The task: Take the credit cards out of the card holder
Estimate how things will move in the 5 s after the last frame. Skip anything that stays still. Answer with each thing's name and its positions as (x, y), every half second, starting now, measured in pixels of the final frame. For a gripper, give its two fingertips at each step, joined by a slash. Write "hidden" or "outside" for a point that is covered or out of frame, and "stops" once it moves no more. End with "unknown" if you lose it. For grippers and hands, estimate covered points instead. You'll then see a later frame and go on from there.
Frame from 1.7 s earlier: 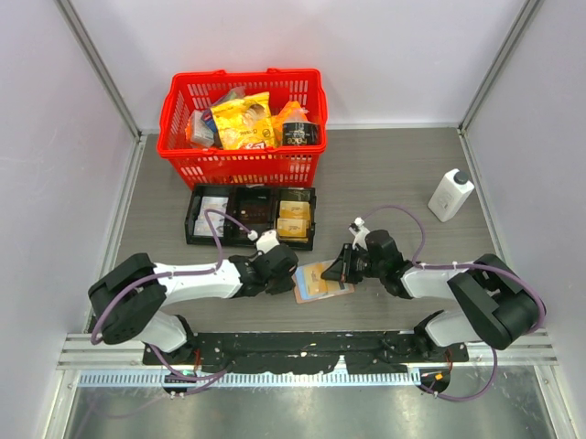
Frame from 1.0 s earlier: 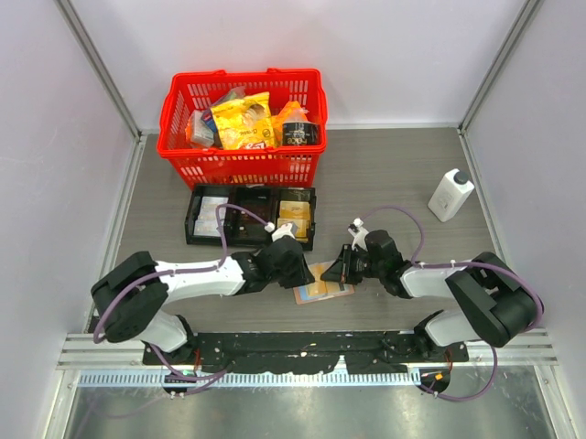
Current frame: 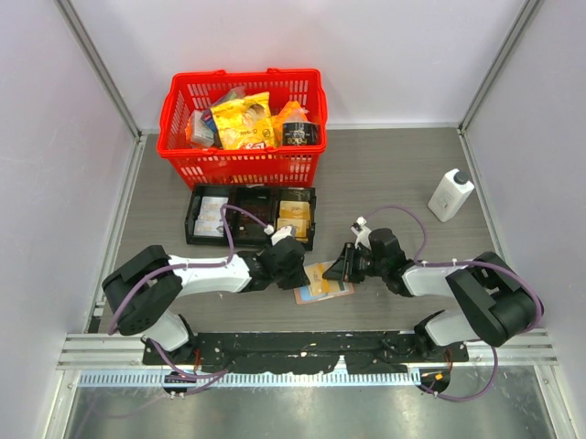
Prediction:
orange credit card: (318, 279) (321, 278) (331, 274) (341, 258) (342, 242) (332, 241) (321, 243) (305, 247) (306, 268) (303, 272) (305, 257)
robot's left gripper: (305, 282)/(308, 281) (306, 282)/(308, 282) (307, 282)/(308, 282) (298, 281)/(310, 279) (299, 260)/(317, 255) (314, 251)/(326, 247) (320, 244)/(321, 244) (301, 248)/(301, 248) (302, 269)/(302, 269) (301, 274)/(301, 274) (264, 237)/(284, 254)
robot's right gripper: (324, 275)/(326, 276) (322, 277)/(323, 277) (336, 271)/(336, 271) (350, 257)/(350, 257) (350, 241)/(350, 241) (337, 242)/(337, 242) (331, 243)/(331, 243) (323, 244)/(335, 240) (318, 270)/(326, 254) (314, 273)/(316, 267) (314, 258)/(314, 258)

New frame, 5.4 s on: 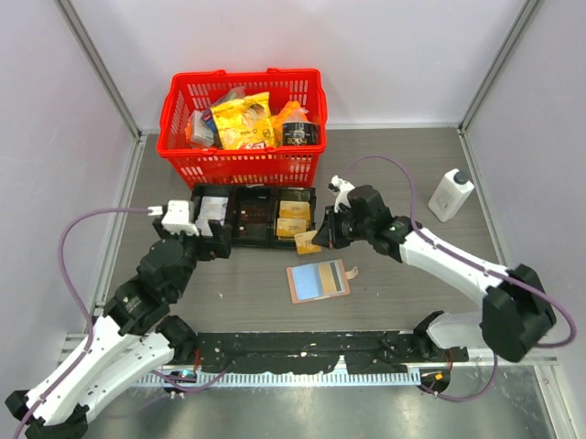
orange credit card: (309, 242) (302, 237) (295, 231) stops
orange credit card: (330, 278) (330, 278) (330, 278) (330, 278) (330, 278) (329, 278) (328, 278) (327, 278) (324, 277) (320, 276) (314, 278)
robot's left gripper: (195, 224)/(230, 226) (188, 225)/(223, 221) (204, 225)/(235, 225) (228, 230)/(251, 232) (271, 256)/(291, 257) (287, 277)/(305, 277) (291, 283)/(308, 283) (287, 287)/(298, 287) (287, 287)/(297, 287) stops
robot's right gripper: (314, 241)/(314, 241) (301, 223)/(301, 223) (293, 223)/(300, 224) (311, 215)/(324, 216) (330, 247)/(343, 247) (329, 266)/(342, 267) (329, 272)/(340, 272) (328, 273)/(337, 273) (324, 270)/(329, 270) (317, 273)/(325, 272) (308, 278)/(316, 277)

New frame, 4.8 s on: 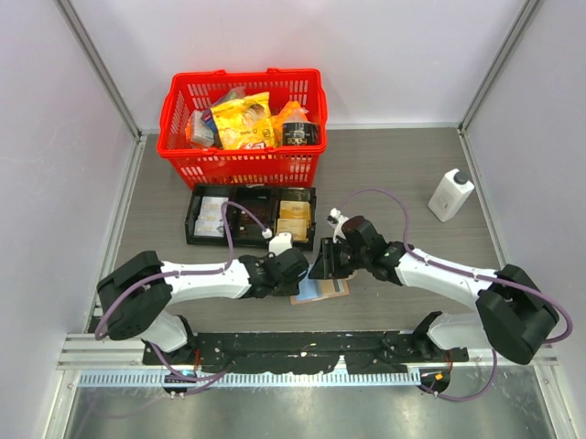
robot's right gripper: (309, 276)/(317, 276) (320, 276)/(328, 276) (334, 258)/(345, 258) (309, 270)/(319, 269) (312, 277)/(320, 276) (315, 278)/(320, 278) (313, 278)/(316, 278) (314, 276)/(319, 277) (313, 277)/(315, 277) (321, 275)/(321, 275) (328, 278)/(328, 278)

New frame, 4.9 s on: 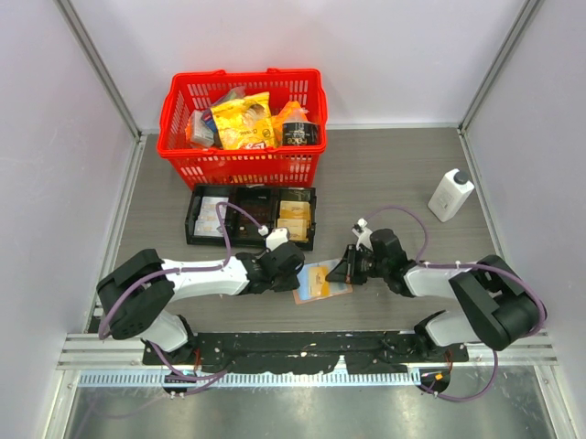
orange credit card: (319, 282) (323, 281) (323, 281) (323, 281) (323, 281) (323, 281) (327, 278) (333, 270) (339, 239) (312, 220) (298, 216)
robot's left gripper: (292, 283)/(297, 283) (286, 285)/(291, 284) (303, 277)/(309, 276) (313, 282)/(319, 282) (308, 286)/(314, 287) (308, 286)/(313, 287) (308, 286)/(313, 287) (301, 279)/(311, 280) (251, 229)/(275, 222) (184, 223)/(216, 212) (174, 230)/(207, 220)
robot's right gripper: (327, 278)/(327, 278) (332, 273)/(338, 273) (331, 268)/(338, 267) (330, 269)/(338, 269) (330, 268)/(337, 268) (323, 267)/(330, 267) (326, 266)/(326, 266) (339, 255)/(339, 255) (350, 224)/(350, 224) (321, 208)/(321, 208) (299, 205)/(299, 205)

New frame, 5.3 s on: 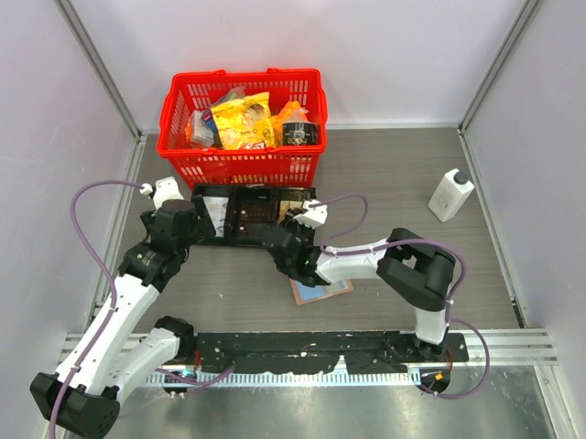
orange credit card: hidden hidden hidden hidden hidden hidden hidden hidden (326, 280) (319, 281) (309, 284)
robot's left gripper: (173, 230)/(206, 220) (173, 230)/(206, 220) (178, 230)/(210, 221) (201, 235)/(229, 230) (253, 264)/(280, 263) (277, 276)/(301, 275) (282, 284)/(301, 284) (287, 284)/(301, 284) (286, 286)/(296, 286) (285, 288)/(295, 287) (277, 284)/(288, 282)
robot's right gripper: (291, 210)/(291, 210) (285, 221)/(290, 223) (290, 219)/(307, 224) (324, 224)/(346, 230) (325, 257)/(343, 258) (325, 269)/(341, 270) (328, 270)/(344, 270) (325, 273)/(338, 273) (322, 274)/(330, 274) (307, 277)/(316, 277) (300, 279)/(309, 279)

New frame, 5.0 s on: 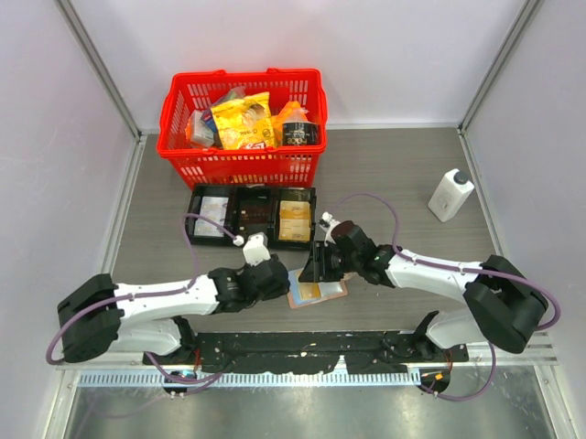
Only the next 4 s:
orange credit card: (309, 284) (309, 284) (310, 284) (312, 283) (312, 283) (313, 282) (316, 281) (328, 273) (341, 259)
robot's left gripper: (277, 284)/(288, 282) (295, 276)/(302, 274) (297, 282)/(302, 281) (299, 282)/(303, 281) (300, 282)/(303, 281) (300, 282)/(303, 281) (300, 282)/(304, 281) (300, 283)/(304, 281) (293, 275)/(311, 268)
robot's right gripper: (300, 279)/(310, 278) (312, 270)/(320, 270) (311, 276)/(317, 276) (314, 278)/(316, 279) (319, 278)/(319, 278) (321, 277)/(322, 277) (317, 272)/(317, 273) (334, 261)/(334, 261) (353, 248)/(353, 248)

